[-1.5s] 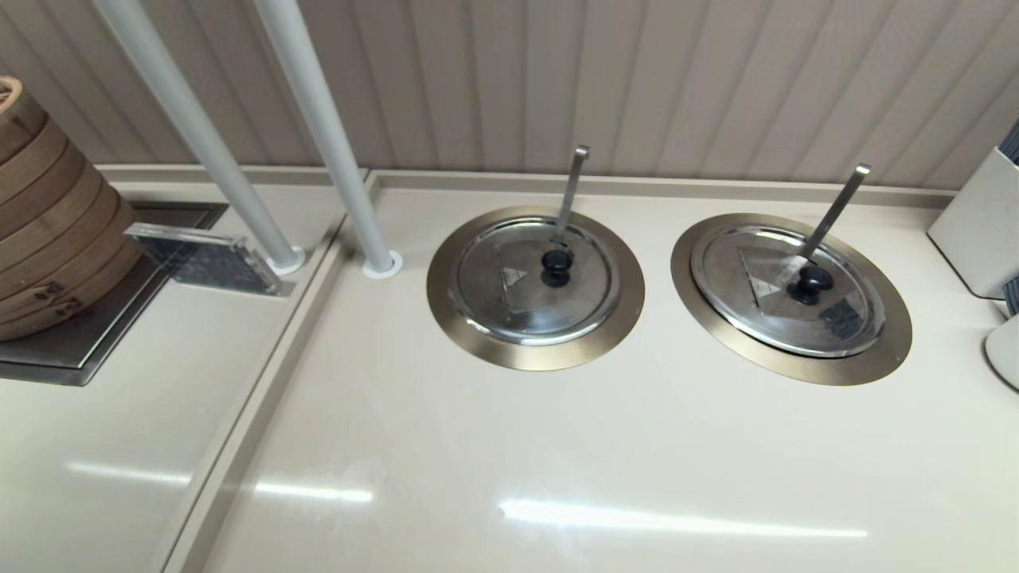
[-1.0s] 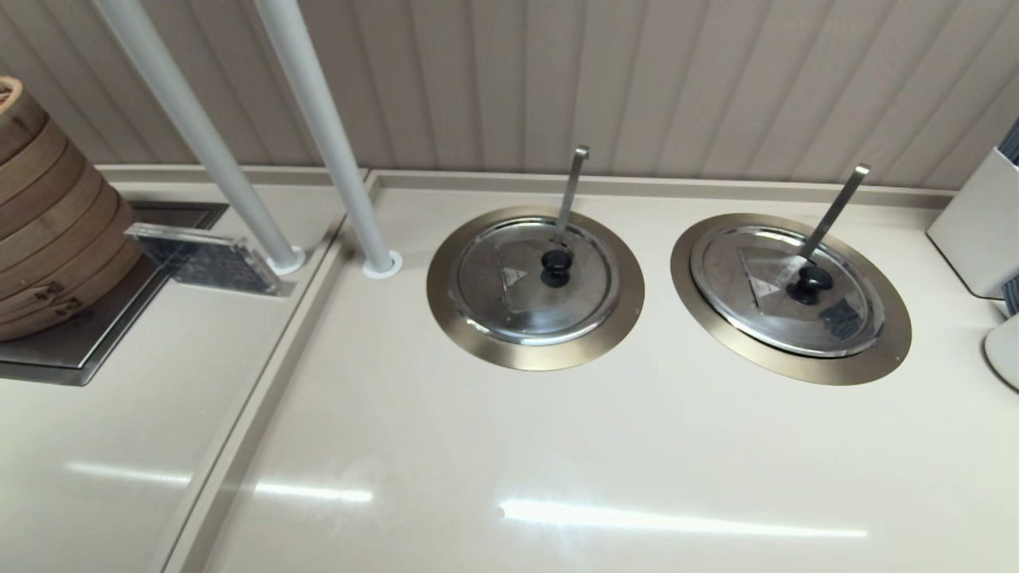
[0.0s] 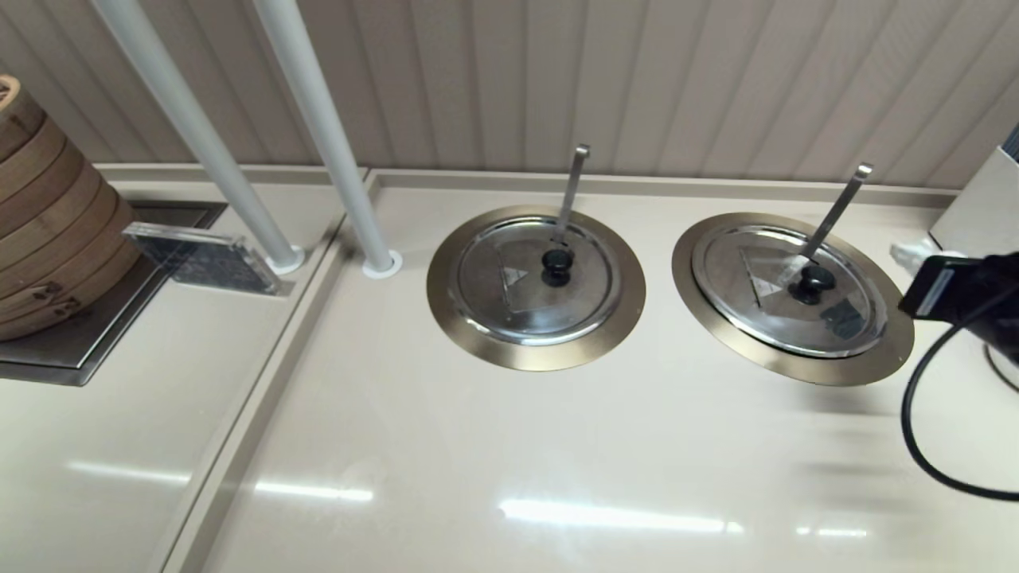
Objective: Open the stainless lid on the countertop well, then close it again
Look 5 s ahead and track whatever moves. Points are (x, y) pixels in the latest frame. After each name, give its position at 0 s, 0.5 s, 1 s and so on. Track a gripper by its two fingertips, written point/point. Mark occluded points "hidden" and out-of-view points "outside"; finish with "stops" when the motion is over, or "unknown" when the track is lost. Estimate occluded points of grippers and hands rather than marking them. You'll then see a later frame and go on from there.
robot's right gripper: (922, 254)/(924, 254) (839, 266)/(880, 270) (822, 231)/(890, 243) (798, 247)/(871, 259) (787, 256)/(862, 269) (776, 261)/(851, 274) (777, 256)/(853, 270) (780, 251)/(856, 266) (783, 253)/(860, 268) (770, 263)/(844, 278) (764, 264)/(838, 278)

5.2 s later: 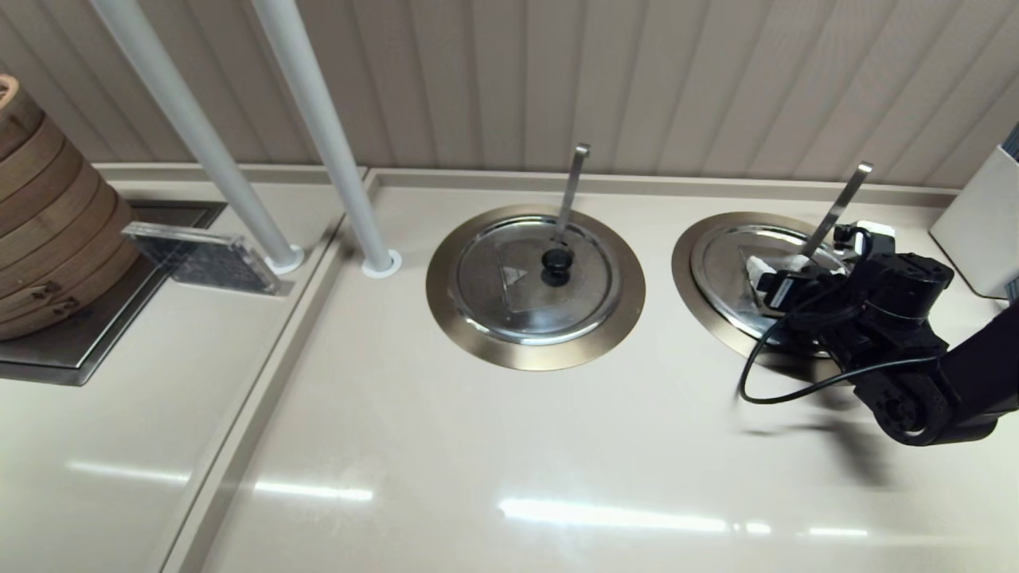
robot's right gripper: (766, 260)/(841, 275) (772, 248)/(848, 263) (770, 237)/(848, 253) (754, 228)/(833, 244) (737, 225)/(816, 239) (724, 226)/(802, 240) (706, 233)/(784, 247) (709, 233)/(792, 246) (714, 218)/(800, 232) (794, 193)/(886, 211) (790, 214)/(873, 229)

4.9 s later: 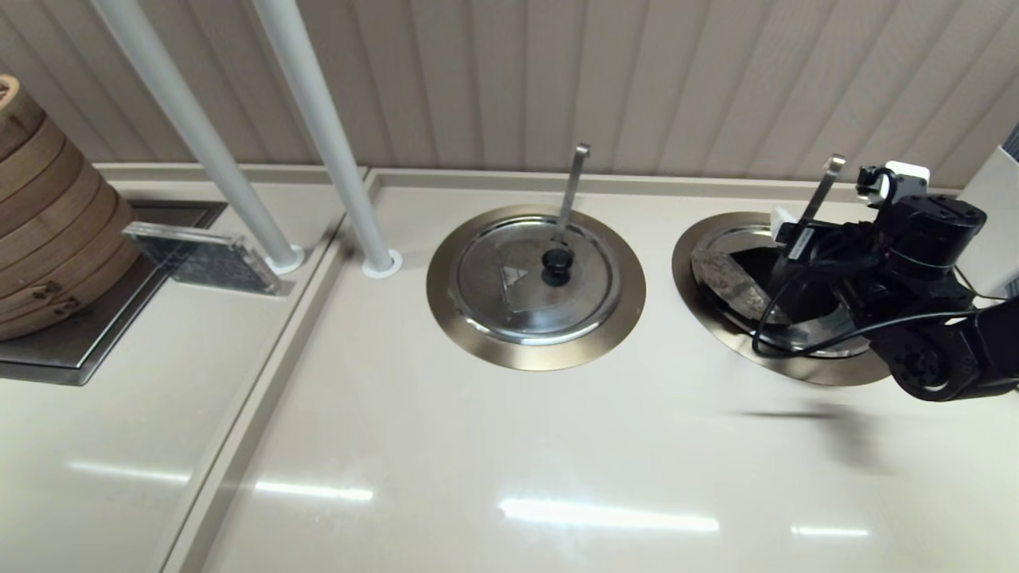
steel ladle: (801, 228) (801, 228) (801, 228) (802, 228) (804, 226) (815, 217) (827, 203) (832, 209) (833, 216) stops
robot's right gripper: (794, 212)/(880, 228) (799, 195)/(878, 209) (793, 203)/(868, 217) (787, 199)/(861, 211) (815, 202)/(831, 204) (832, 196)/(834, 196) (869, 153)/(871, 154) (867, 148)/(869, 148) (887, 187)/(889, 187) (875, 163)/(877, 164) (874, 176)/(876, 177)

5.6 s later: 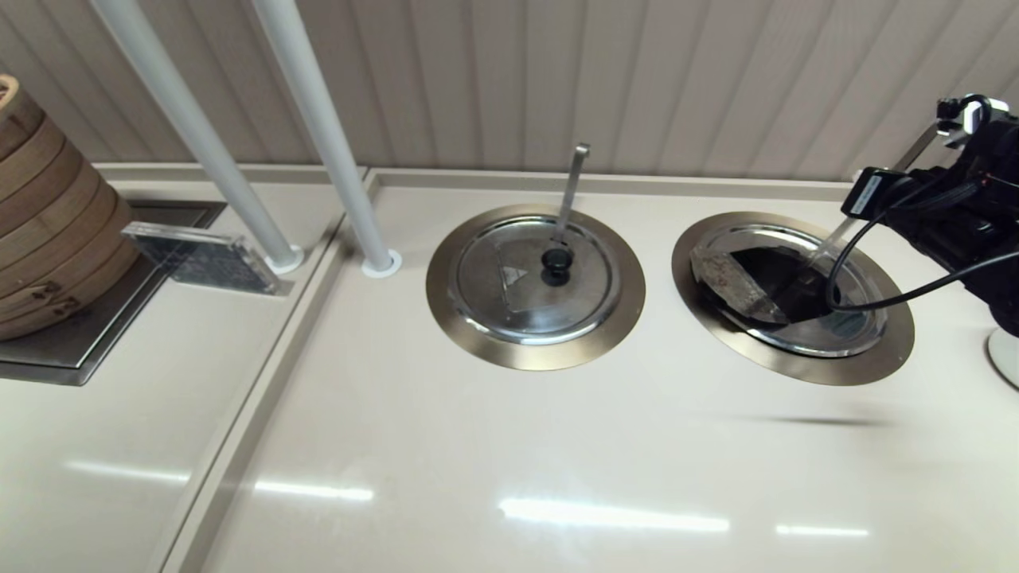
steel ladle: (850, 226) (853, 231) (856, 236) (857, 239) (852, 238) (848, 237) (842, 239) (836, 242) (833, 244) (827, 244) (821, 246)
robot's right gripper: (881, 179)/(883, 179) (867, 197)/(868, 198) (913, 211)/(915, 212) (874, 199)/(876, 200) (855, 197)/(857, 198) (844, 189)/(881, 195) (827, 184)/(893, 194) (797, 180)/(871, 191) (812, 186)/(892, 197) (780, 184)/(858, 192) (773, 184)/(851, 193)

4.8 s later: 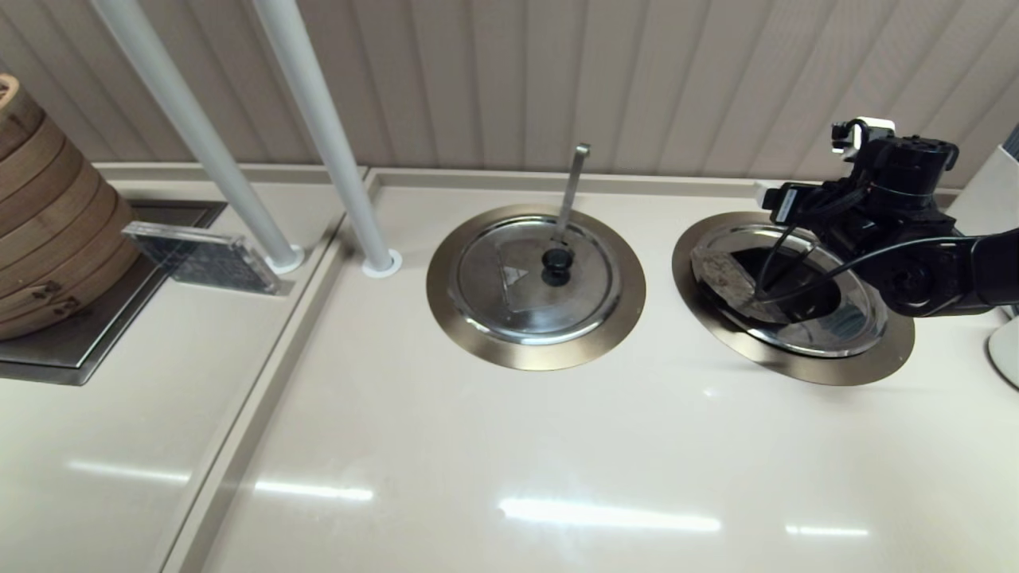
steel ladle: (818, 242) (826, 251) (826, 257) (818, 248) (819, 246) (834, 257) (850, 269) (858, 281) (869, 286) stops
robot's right gripper: (774, 184)/(852, 193) (781, 193)/(859, 202) (784, 229)/(865, 235) (754, 221)/(830, 225) (743, 219)/(818, 223) (787, 231)/(869, 237) (809, 236)/(898, 242) (808, 261)/(900, 264) (807, 279)/(899, 279) (812, 271)/(906, 272) (793, 272)/(878, 272)

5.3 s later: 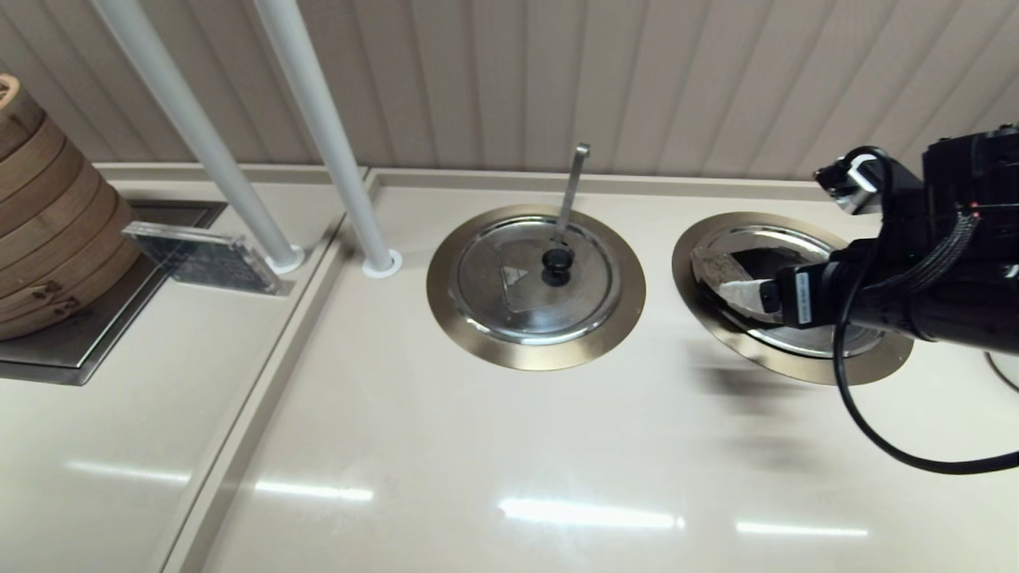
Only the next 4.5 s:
robot's right gripper: (746, 287)/(837, 274) (684, 278)/(768, 250) (701, 278)/(784, 252) (746, 246)/(839, 223) (813, 211)/(918, 191) (834, 157)/(946, 155) (872, 247)/(1001, 242) (948, 352)/outside (874, 313)/(988, 319) (867, 301)/(973, 313)

